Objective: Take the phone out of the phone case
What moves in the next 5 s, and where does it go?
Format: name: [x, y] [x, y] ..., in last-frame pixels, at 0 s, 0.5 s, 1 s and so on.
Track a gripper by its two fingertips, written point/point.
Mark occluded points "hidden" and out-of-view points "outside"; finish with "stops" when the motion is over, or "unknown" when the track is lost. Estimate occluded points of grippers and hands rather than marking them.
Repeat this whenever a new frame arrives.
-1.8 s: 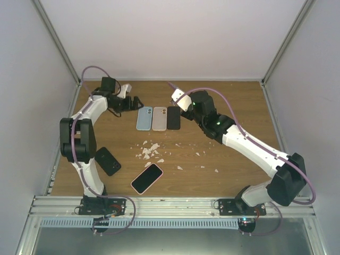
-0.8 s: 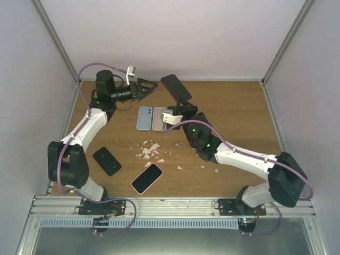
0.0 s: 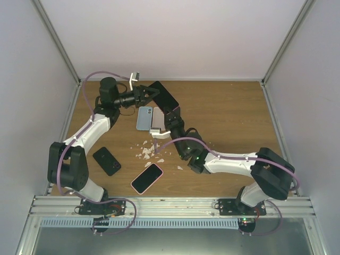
dark phone with magenta edge: [163, 97] [160, 97] [157, 97] [155, 102] [161, 111] [167, 117] [168, 118] [169, 118] [181, 113] [191, 111] [191, 113]
robot's left gripper: [158, 94]/[159, 92] [158, 93]/[158, 92] [154, 92]/[154, 91] [151, 95]/[152, 95] [159, 105]/[159, 105] [167, 112]/[167, 113] [168, 113]/[168, 114] [168, 110]/[168, 114] [164, 102]/[167, 110] [162, 100]/[166, 108] [160, 100]/[165, 107]
robot's right gripper: [166, 108]/[166, 107] [166, 111]/[165, 107] [170, 117]/[171, 105] [165, 125]/[171, 104] [171, 118]/[181, 99] [173, 118]/[175, 112] [173, 120]/[173, 118] [173, 120]/[174, 119] [181, 111]/[182, 110] [195, 111]/[196, 111] [194, 113]/[195, 113]

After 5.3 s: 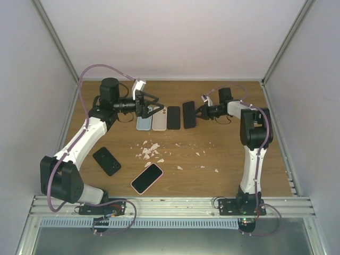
phone in pink case: [147, 178] [147, 178] [147, 178] [147, 178] [147, 178] [147, 178] [147, 178] [147, 178] [146, 178] [145, 177] [140, 174]
robot's left gripper: [158, 99]/[163, 107] [153, 100]/[158, 105] [152, 99]/[157, 103] [152, 99]/[157, 103] [146, 99]/[155, 104] [142, 114]/[153, 121] [146, 147]/[153, 164] [151, 164]/[152, 185] [154, 171]/[151, 192] [154, 168]/[150, 189] [144, 160]/[144, 180]
robot's right gripper: [192, 115]/[193, 115] [192, 114]/[192, 115] [192, 114]/[195, 116] [191, 114]/[195, 116] [191, 113]/[200, 116] [194, 109]/[205, 110] [197, 106]/[208, 105] [197, 107]/[208, 107] stops

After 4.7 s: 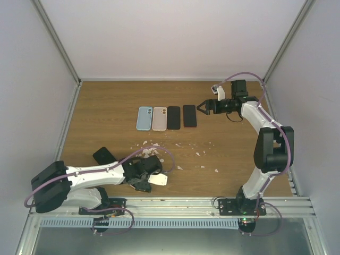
phone in pink case: [143, 176] [137, 173] [133, 171] [133, 170] [138, 168] [150, 163] [162, 158] [163, 158] [163, 158] [161, 160] [160, 163]
robot's left gripper: [152, 165]/[149, 185] [138, 159]/[140, 179] [127, 155]/[128, 175] [120, 170]/[118, 179] [126, 176]/[125, 180] [147, 178]/[147, 181] [168, 154]/[169, 166] [173, 142]/[170, 159] [168, 142]/[166, 156] [161, 148]/[159, 163] [153, 157]/[150, 174]

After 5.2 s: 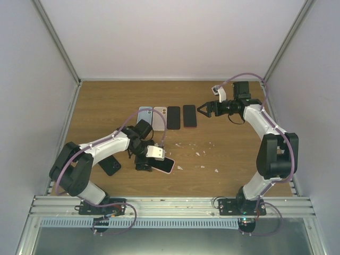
phone in pink case: [160, 163] [160, 163] [160, 163] [161, 160] [170, 131] [175, 107] [175, 99] [175, 98] [176, 97] [178, 98] [178, 105]
robot's left gripper: [154, 153]/[151, 171] [160, 152]/[154, 170] [159, 155]/[154, 172] [160, 153]/[158, 167] [166, 123]/[172, 138] [166, 103]/[177, 115] [167, 99]/[179, 110] [167, 97]/[179, 108] [167, 97]/[179, 108] [165, 97]/[177, 113] [160, 103]/[164, 117]
robot's right gripper: [198, 110]/[208, 107] [198, 110]/[208, 107] [198, 109]/[209, 106] [204, 95]/[216, 90] [207, 85]/[218, 83] [192, 96]/[199, 94] [185, 97]/[190, 97] [183, 93]/[186, 94] [183, 95]/[184, 95] [187, 93]/[188, 93] [188, 98]/[188, 97]

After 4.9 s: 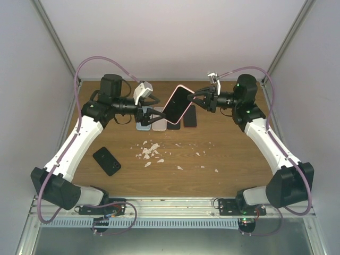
phone in pink case: [178, 104] [177, 111] [176, 112] [177, 106] [177, 103] [178, 104] [181, 104] [182, 104] [183, 105] [183, 109] [183, 109]
robot's left gripper: [160, 102]/[165, 116] [166, 116]/[167, 125] [171, 121]/[171, 122] [173, 114]/[173, 115] [172, 113]/[172, 114] [167, 111]/[169, 116] [165, 115]/[167, 121] [165, 116]/[167, 121] [163, 114]/[165, 119] [163, 115]/[166, 121] [166, 120]/[166, 127]
robot's right gripper: [188, 97]/[188, 96] [186, 103]/[186, 102] [185, 103]/[185, 101] [183, 98]/[183, 94] [179, 98]/[179, 97] [181, 99]/[181, 98] [184, 98]/[184, 97] [185, 99]/[185, 99] [187, 100]/[186, 100] stops

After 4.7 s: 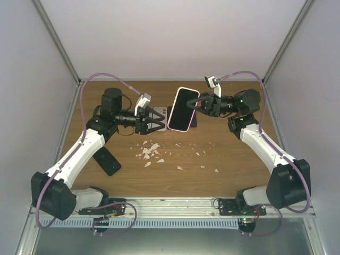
phone in pink case: [183, 109] [183, 109] [184, 107] [184, 105] [181, 106] [179, 107] [178, 109] [175, 110] [174, 108] [167, 105] [163, 106]
robot's left gripper: [164, 118]/[164, 126] [166, 119]/[167, 126] [165, 115]/[167, 121] [166, 113]/[169, 118] [167, 116]/[169, 120] [169, 109]/[171, 114] [172, 111]/[173, 115] [172, 117]/[172, 118] [170, 113]/[170, 113] [162, 109]/[163, 109] [160, 111]/[160, 110]
robot's right gripper: [187, 103]/[186, 102] [187, 103]/[186, 102] [188, 101]/[187, 100] [188, 100]/[187, 99] [186, 102]/[186, 101] [182, 103]/[181, 102] [180, 105]/[180, 104] [177, 107]/[177, 106] [182, 99]/[182, 96] [182, 93]/[188, 86] [162, 115]/[170, 99]

